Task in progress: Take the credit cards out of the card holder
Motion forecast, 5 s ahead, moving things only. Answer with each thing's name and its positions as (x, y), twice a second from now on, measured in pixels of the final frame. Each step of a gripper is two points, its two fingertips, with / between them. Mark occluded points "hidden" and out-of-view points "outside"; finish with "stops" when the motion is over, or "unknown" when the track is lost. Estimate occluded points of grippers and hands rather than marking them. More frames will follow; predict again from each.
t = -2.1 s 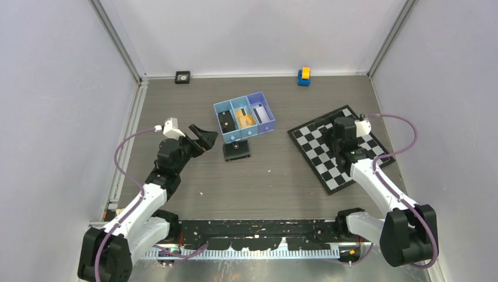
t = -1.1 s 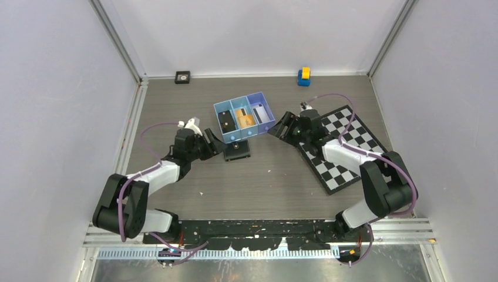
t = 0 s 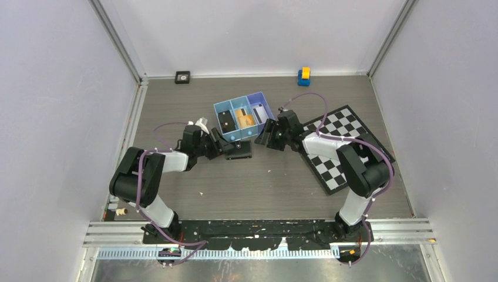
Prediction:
black card holder: (239, 150) (242, 150) (245, 152) (243, 155) stops
robot's left gripper: (225, 151)/(233, 146) (231, 147)/(231, 147) (234, 149)/(235, 149) (233, 147)/(234, 146) (226, 145)/(231, 144) (205, 156)/(222, 149) (222, 161)/(231, 156) (228, 158)/(235, 154) (230, 157)/(235, 154) (234, 154)/(235, 153) (234, 152)/(235, 152)
robot's right gripper: (256, 142)/(267, 146) (254, 143)/(264, 146) (252, 150)/(257, 151) (249, 162)/(251, 162) (251, 153)/(262, 152) (250, 139)/(271, 138) (246, 154)/(261, 152) (242, 156)/(253, 156) (243, 159)/(250, 159) (240, 161)/(253, 158) (247, 155)/(255, 153)

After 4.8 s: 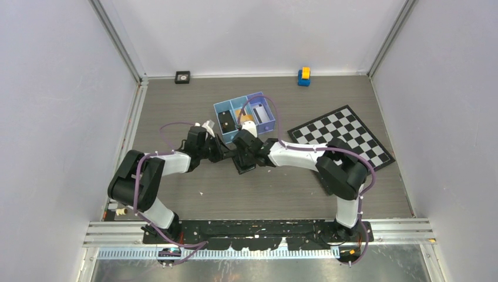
robot's right gripper: (245, 158)/(253, 155) (248, 154)/(255, 152) (251, 150)/(260, 148) (269, 145)/(277, 144) (254, 154)/(267, 150) (250, 155)/(260, 151) (246, 158)/(258, 152) (250, 156)/(254, 154) (254, 152)/(254, 152) (272, 148)/(272, 148) (251, 156)/(269, 151)

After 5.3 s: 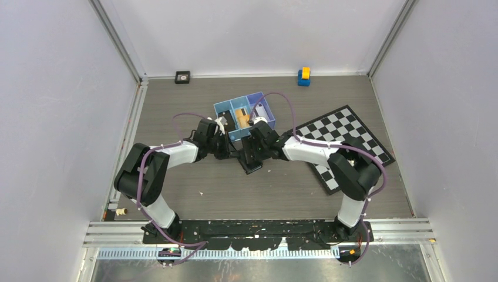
robot's right gripper: (248, 159)/(264, 154) (253, 155)/(257, 154) (269, 149)/(274, 149) (261, 150)/(277, 148) (260, 154)/(265, 154) (258, 154)/(258, 154) (251, 150)/(251, 150) (255, 150)/(255, 150) (261, 146)/(261, 146) (253, 151)/(264, 151) (253, 151)/(265, 152)

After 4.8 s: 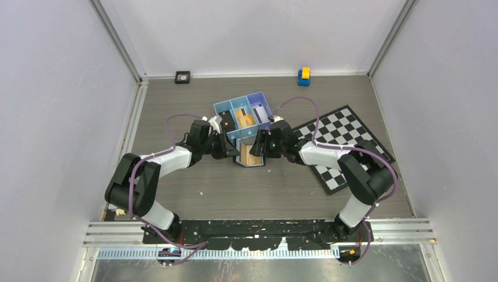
robot's left gripper: (236, 154)/(239, 153) (237, 154)/(241, 153) (239, 154)/(242, 153) (241, 153)/(243, 153) (238, 156)/(239, 156) (237, 157)/(241, 155) (235, 155)/(243, 152) (238, 152)/(246, 148) (238, 150)/(246, 146) (239, 150)/(248, 147) (239, 154)/(248, 150)
robot's right gripper: (251, 152)/(264, 153) (255, 151)/(267, 152) (253, 146)/(266, 147) (251, 148)/(262, 148) (253, 151)/(261, 151) (245, 150)/(254, 151) (275, 136)/(277, 137) (269, 148)/(269, 148) (267, 146)/(267, 146) (259, 149)/(264, 150) (250, 151)/(257, 153)

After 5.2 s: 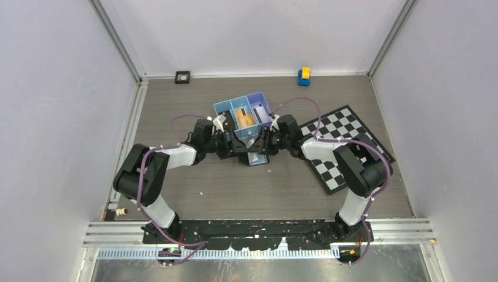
robot's right gripper: (249, 151)/(254, 152) (245, 156)/(248, 157) (242, 159)/(246, 160) (242, 160)/(247, 160) (246, 157)/(251, 157) (244, 155)/(248, 154) (241, 155)/(243, 155) (245, 153)/(246, 154) (240, 154)/(242, 154) stops

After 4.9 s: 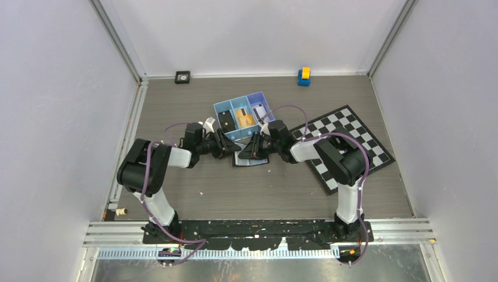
black card holder: (251, 155) (251, 155) (250, 155) (250, 155) (250, 155) (249, 156) (249, 156) (245, 156) (242, 157) stops
robot's right gripper: (239, 157)/(240, 157) (243, 154)/(246, 155) (254, 148)/(260, 149) (255, 150)/(261, 151) (246, 152)/(251, 153) (246, 156)/(249, 157) (259, 151)/(262, 151) (255, 153)/(259, 154) (250, 153)/(252, 154) (248, 153)/(249, 153) (247, 153)/(247, 153)

